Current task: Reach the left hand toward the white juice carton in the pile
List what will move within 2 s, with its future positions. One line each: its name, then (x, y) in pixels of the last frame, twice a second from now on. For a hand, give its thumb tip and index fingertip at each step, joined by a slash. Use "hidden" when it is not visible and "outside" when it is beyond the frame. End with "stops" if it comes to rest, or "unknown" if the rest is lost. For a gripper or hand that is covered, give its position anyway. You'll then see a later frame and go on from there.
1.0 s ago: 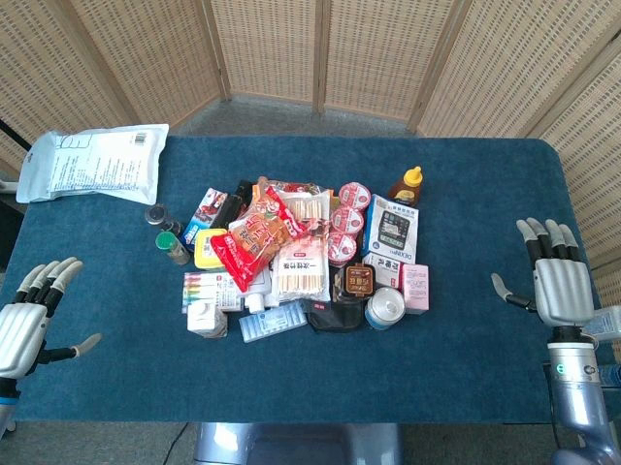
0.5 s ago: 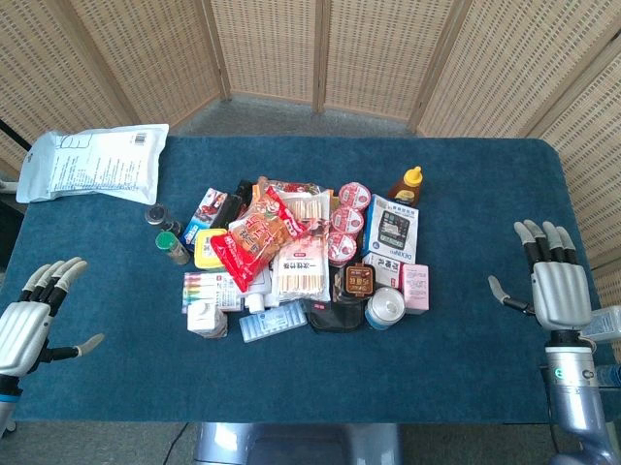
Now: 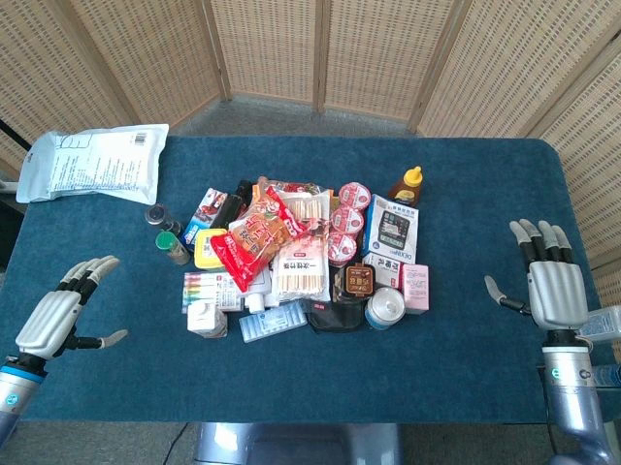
white juice carton: (207, 319) (207, 319) (207, 317) (201, 301) (161, 258)
left hand: (126, 332)/(117, 261) (161, 344)/(161, 276) (200, 347)/(204, 286) (204, 315)/(206, 278) (163, 276)/(172, 237)
right hand: (487, 277)/(512, 223) (490, 279)/(516, 224) (494, 280)/(521, 225) (498, 282)/(526, 228) (493, 284)/(519, 230)

